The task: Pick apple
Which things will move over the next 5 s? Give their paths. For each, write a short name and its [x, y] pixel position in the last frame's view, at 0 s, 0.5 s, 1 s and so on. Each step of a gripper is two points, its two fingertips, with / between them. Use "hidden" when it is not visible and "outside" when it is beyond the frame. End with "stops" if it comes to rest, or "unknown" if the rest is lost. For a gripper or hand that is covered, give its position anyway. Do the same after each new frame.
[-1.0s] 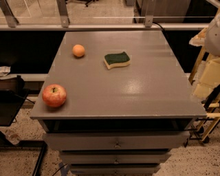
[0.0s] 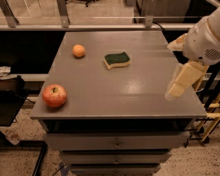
robot gripper: [168, 47]/[168, 97] [149, 48]/[151, 97] [129, 49]/[133, 96] [115, 54]/[120, 100] [100, 59]/[104, 105] [89, 64]/[93, 106] [80, 67]/[86, 107] [72, 69]/[80, 110] [67, 72]/[76, 113] [60, 74]/[70, 114] [56, 77]/[66, 113]

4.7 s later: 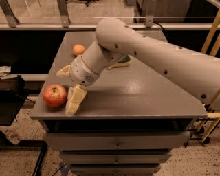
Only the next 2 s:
red apple: [55, 96] [55, 96] [54, 93] [54, 90] [54, 86]
robot gripper: [57, 74]/[68, 114] [55, 78]/[64, 112] [54, 78]/[62, 108] [53, 77]/[60, 103] [52, 76]/[58, 98]

